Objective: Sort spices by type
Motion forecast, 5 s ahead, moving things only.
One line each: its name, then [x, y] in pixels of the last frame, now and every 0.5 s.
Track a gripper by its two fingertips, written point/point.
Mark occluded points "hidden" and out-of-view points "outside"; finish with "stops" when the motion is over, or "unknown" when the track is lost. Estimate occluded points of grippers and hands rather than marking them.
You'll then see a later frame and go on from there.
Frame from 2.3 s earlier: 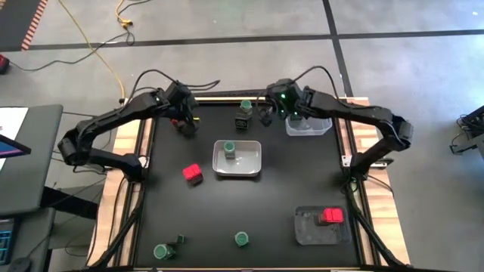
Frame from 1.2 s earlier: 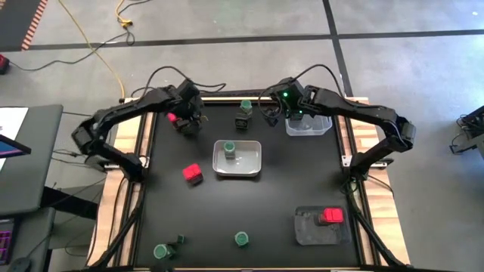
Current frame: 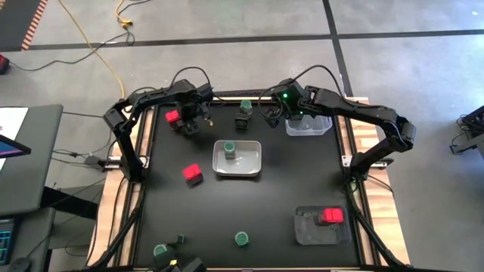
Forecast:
black spice box: [189, 127] [189, 126] [200, 124] [217, 123] [222, 125] [228, 126] [232, 127] [233, 127] [234, 127] [235, 121] [235, 116]
robot's left gripper: [185, 120]/[188, 129] [183, 123]/[185, 128] [190, 117]/[192, 123] [219, 119]/[221, 125] [225, 123]/[227, 128] [229, 121]/[232, 126] [234, 120]/[236, 126] [236, 119]/[238, 125] [235, 119]/[238, 126] [233, 116]/[238, 125] [230, 109]/[235, 119]
robot's right gripper: [264, 112]/[276, 100] [270, 114]/[281, 102] [285, 122]/[295, 113] [273, 118]/[278, 109] [245, 125]/[244, 113] [236, 131]/[235, 118] [238, 128]/[236, 115] [239, 128]/[238, 118] [239, 127]/[238, 120] [240, 125]/[239, 119] [249, 113]/[249, 107]

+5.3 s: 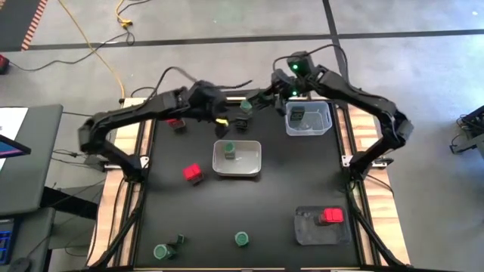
robot's left gripper: [230, 110]/[235, 120] [234, 103]/[239, 113] [240, 102]/[245, 112] [241, 104]/[245, 112] [243, 107]/[244, 110] [243, 107]/[245, 111] [243, 105]/[246, 113] [244, 108]/[246, 114] [245, 109]/[247, 115] [244, 112]/[246, 118] [241, 119]/[243, 125]
robot's right gripper: [258, 102]/[258, 96] [250, 102]/[250, 95] [246, 106]/[246, 99] [245, 106]/[245, 98] [245, 106]/[245, 98] [245, 107]/[244, 100] [243, 110]/[242, 102] [242, 113]/[241, 105] [241, 113]/[240, 104] [245, 109]/[244, 97] [251, 106]/[251, 93]

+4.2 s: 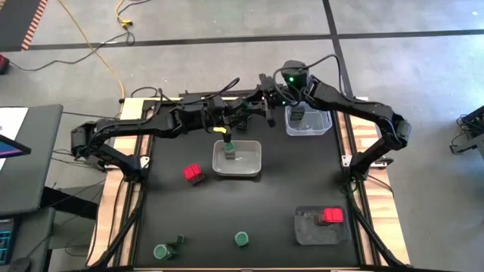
black spice box: [244, 111] [242, 115] [239, 120] [238, 121] [237, 122] [237, 122] [237, 122] [237, 122] [237, 122] [245, 118] [260, 110]
robot's left gripper: [245, 109]/[247, 115] [243, 114]/[245, 120] [239, 121]/[241, 126] [232, 121]/[235, 126] [231, 126]/[233, 131] [231, 124]/[233, 131] [233, 120]/[235, 127] [232, 121]/[234, 127] [232, 121]/[235, 127] [232, 121]/[234, 127] [231, 116]/[235, 128]
robot's right gripper: [242, 111]/[241, 102] [246, 109]/[245, 97] [249, 107]/[248, 93] [236, 125]/[233, 109] [233, 125]/[228, 109] [234, 128]/[230, 112] [234, 129]/[229, 113] [233, 127]/[230, 115] [233, 125]/[231, 116] [233, 124]/[231, 115] [239, 119]/[238, 110]

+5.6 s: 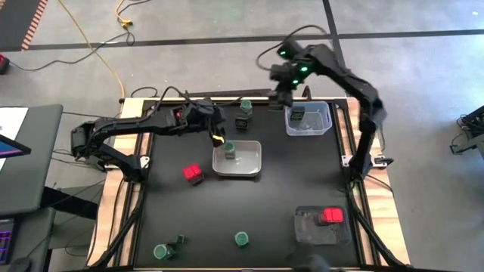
black spice box: [277, 101] [293, 109] [309, 116] [314, 118] stops
robot's left gripper: [228, 114]/[232, 126] [225, 109]/[230, 120] [227, 106]/[230, 118] [225, 104]/[228, 116] stops
robot's right gripper: [272, 100]/[274, 94] [308, 106]/[312, 99] [309, 111]/[313, 104] stops

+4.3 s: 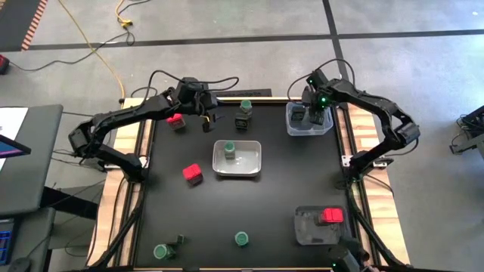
robot's left gripper: [224, 103]/[226, 115] [224, 102]/[226, 115] [224, 102]/[226, 115] [224, 102]/[226, 115] [224, 102]/[226, 115] [224, 102]/[226, 114] [215, 100]/[217, 112] [206, 116]/[208, 127] [197, 131]/[201, 141] [199, 142]/[203, 152] [200, 142]/[203, 152]
robot's right gripper: [312, 111]/[314, 103] [313, 112]/[315, 104] [313, 112]/[315, 104] [313, 113]/[315, 104] [312, 107]/[314, 97] [313, 96]/[323, 91] [302, 104]/[312, 101] [283, 130]/[290, 124] [290, 148]/[293, 141] [284, 154]/[288, 147] [282, 149]/[286, 143]

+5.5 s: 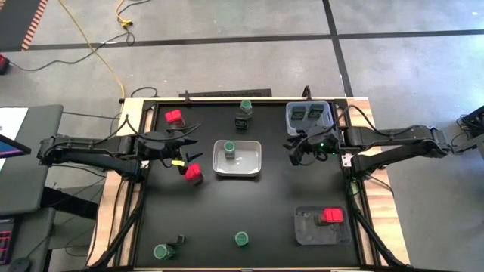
robot's left gripper: [200, 141]/[203, 153] [200, 141]/[203, 153] [194, 155]/[197, 166] [189, 165]/[193, 175] [188, 167]/[191, 177] [188, 165]/[192, 175] [186, 167]/[190, 178] [187, 167]/[191, 178] stops

